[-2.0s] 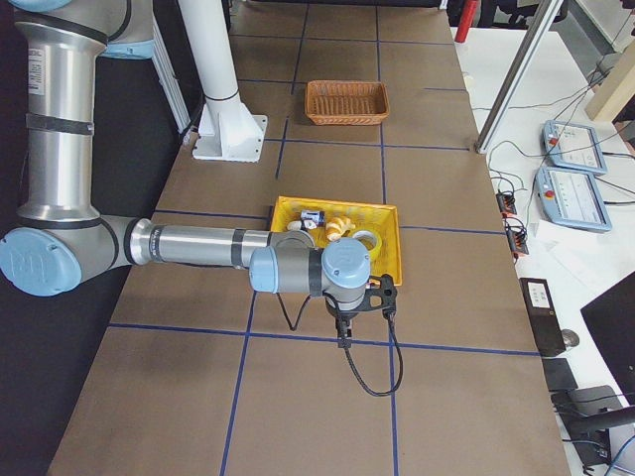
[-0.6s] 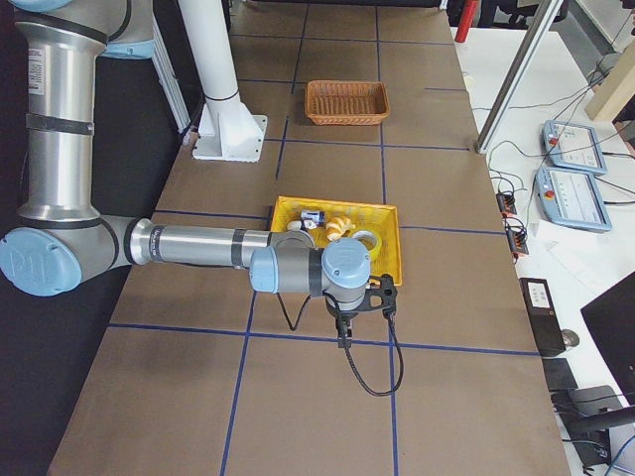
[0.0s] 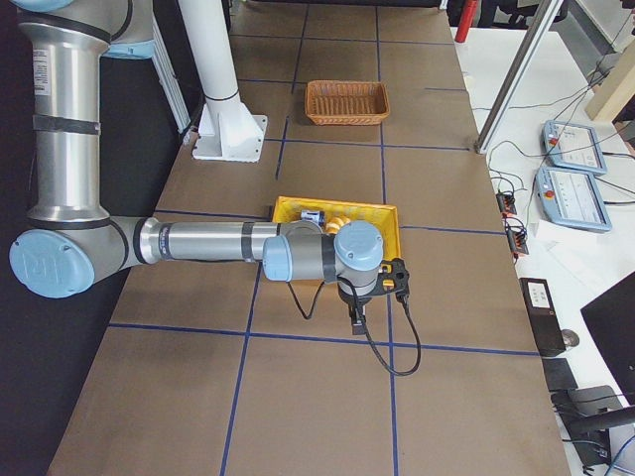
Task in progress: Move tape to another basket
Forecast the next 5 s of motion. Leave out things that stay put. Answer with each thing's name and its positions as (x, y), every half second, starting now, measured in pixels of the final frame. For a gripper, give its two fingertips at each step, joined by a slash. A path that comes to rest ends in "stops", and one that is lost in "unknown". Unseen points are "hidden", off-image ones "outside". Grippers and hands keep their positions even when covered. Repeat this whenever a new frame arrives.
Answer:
yellow tape roll: hidden hidden hidden (364, 246) (364, 246) (364, 246) (364, 246) (365, 247) (365, 248) (369, 223) (374, 193)
robot's right gripper: (352, 291)/(356, 327) (379, 238)/(390, 267) (372, 219)/(376, 246) (368, 226)/(372, 251) (364, 236)/(367, 261) (365, 240)/(368, 264) (364, 244)/(367, 268) (364, 246)/(366, 269) (365, 255)/(365, 261) (372, 238)/(372, 243) (376, 200)/(376, 205)

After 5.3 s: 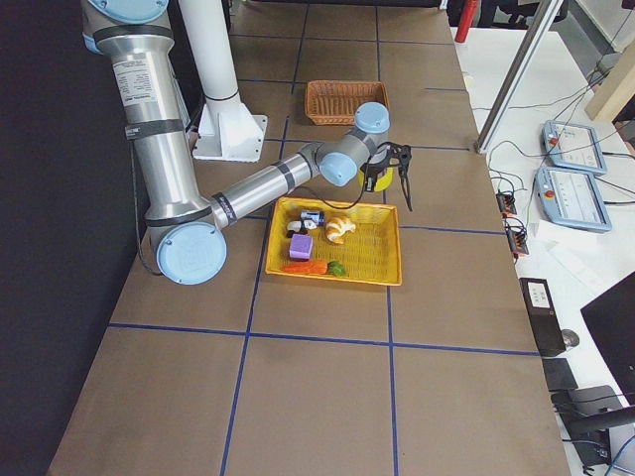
yellow tape roll: (376, 178) (366, 147) (357, 116) (339, 93) (319, 73) (308, 66) (296, 58) (293, 55) stops
robot's left gripper: outside (369, 6)/(372, 10) (358, 29)/(365, 26) (348, 36)/(359, 25) (337, 33)/(353, 15) (315, 41)/(333, 22) (306, 45)/(324, 26) (301, 49)/(319, 31) stops
robot's right gripper: (372, 184)/(372, 189) (363, 152)/(361, 157) (353, 128)/(351, 133) (335, 103)/(333, 108) (315, 83)/(313, 88) (299, 74)/(297, 79) (292, 70)/(289, 74) (289, 64)/(287, 69) stops

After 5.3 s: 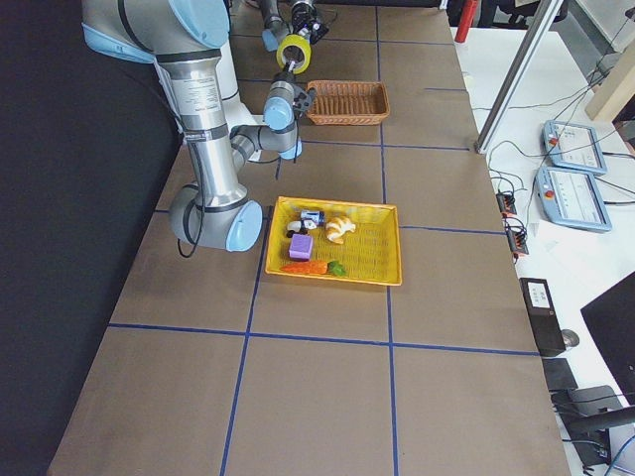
yellow tape roll: (294, 54) (297, 55) (296, 53) (293, 49) (308, 46) (321, 60) (329, 74) (334, 84) (339, 94) (342, 99) (344, 102)
robot's left gripper: (299, 51)/(318, 33) (299, 52)/(317, 35) (307, 47)/(308, 46) (307, 43)/(307, 43) (321, 37)/(321, 37) (333, 59)/(333, 59) (338, 79)/(338, 79) (341, 92)/(341, 92) (345, 103)/(345, 103) (345, 106)/(345, 107) (347, 91)/(347, 102)
robot's right gripper: (290, 63)/(288, 68) (291, 63)/(289, 67) (295, 59)/(289, 71) (298, 57)/(287, 78) (300, 60)/(291, 83) (325, 80)/(319, 105) (352, 115)/(347, 140) (363, 145)/(361, 168) (371, 164)/(375, 186) (371, 176)/(376, 199) (371, 187)/(378, 210)

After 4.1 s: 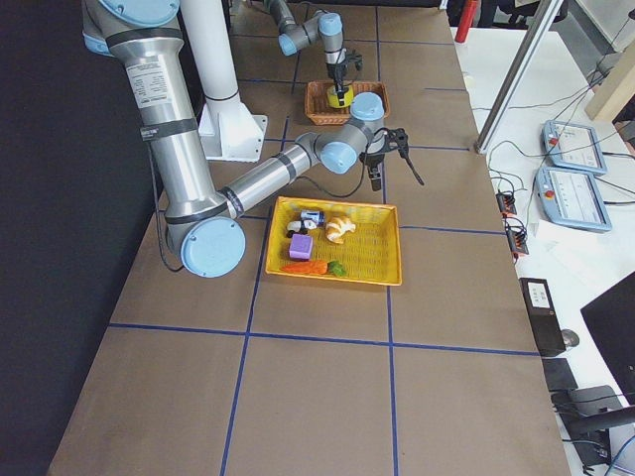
robot's left gripper: (345, 104)/(345, 104) (345, 103)/(346, 108) (348, 85)/(347, 97) (353, 49)/(351, 60) (360, 14)/(357, 23) outside/(356, 5) outside/(355, 2) outside outside outside outside
robot's right gripper: (372, 167)/(376, 190) (371, 178)/(376, 201) (371, 193)/(378, 217) (370, 224)/(380, 250) (356, 261)/(363, 294) (342, 290)/(343, 325) (338, 304)/(338, 340) stops

